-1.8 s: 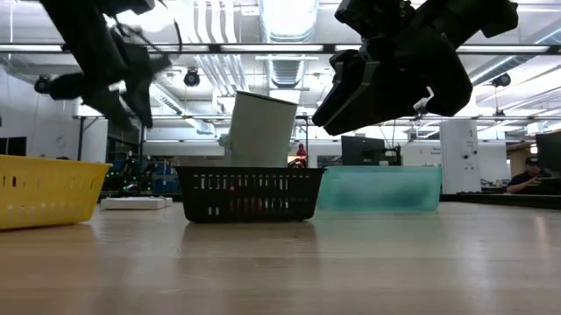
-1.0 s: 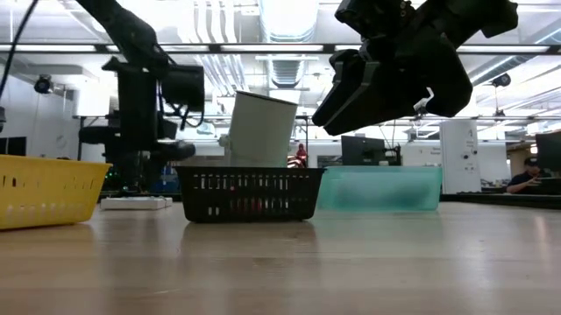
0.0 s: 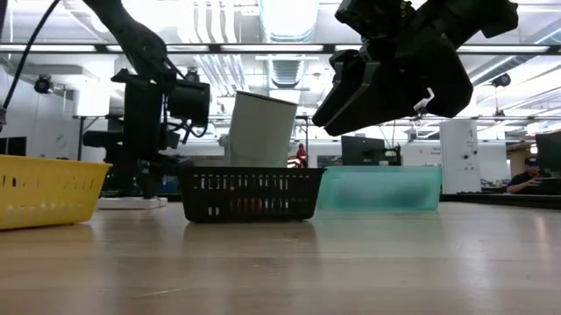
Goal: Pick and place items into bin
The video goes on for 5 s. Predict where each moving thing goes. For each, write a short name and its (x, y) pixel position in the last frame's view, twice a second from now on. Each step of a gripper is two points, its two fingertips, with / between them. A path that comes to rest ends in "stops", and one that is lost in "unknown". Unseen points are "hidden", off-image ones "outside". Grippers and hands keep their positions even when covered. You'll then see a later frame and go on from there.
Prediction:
flat white box: (131, 203) (121, 203) (118, 198) (120, 195) (122, 203) (122, 203) (125, 203) (130, 199) (127, 180) (92, 137) (46, 140)
robot's left gripper: (136, 186)/(151, 191) (124, 198)/(133, 204) (129, 193)/(129, 193) (137, 171)/(137, 171) (144, 154)/(144, 154) (141, 178)/(161, 181) (147, 198)/(167, 202) (151, 216)/(151, 216) (147, 166)/(147, 166) (121, 128)/(121, 128) (69, 136)/(69, 136)

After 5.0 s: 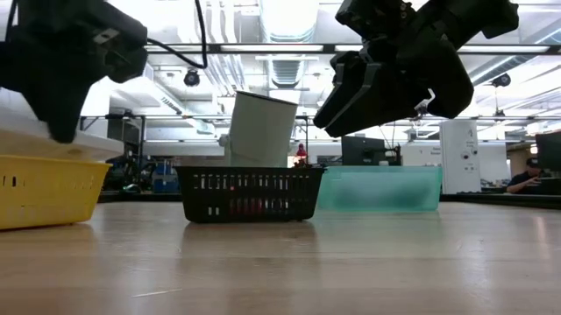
flat white box: (46, 140) (22, 149) (12, 187) (14, 207) stops
robot's left gripper: (69, 136)/(69, 136) (41, 140)/(41, 140) (16, 147)/(19, 145) (160, 116)/(158, 114) (221, 67)/(221, 67) (154, 55)/(154, 55) (123, 58)/(123, 58) (119, 68)/(119, 68) (119, 69)/(119, 69) (122, 72)/(122, 72) (126, 86)/(126, 86)
robot's right gripper: (325, 134)/(315, 127) (325, 134)/(315, 127) (325, 134)/(315, 127) (325, 134)/(315, 127) (324, 133)/(315, 127) (317, 124)/(309, 120) (300, 69)/(292, 76) (359, 64)/(355, 67) (434, 50)/(434, 50) (450, 67)/(450, 67) (450, 69)/(450, 69)

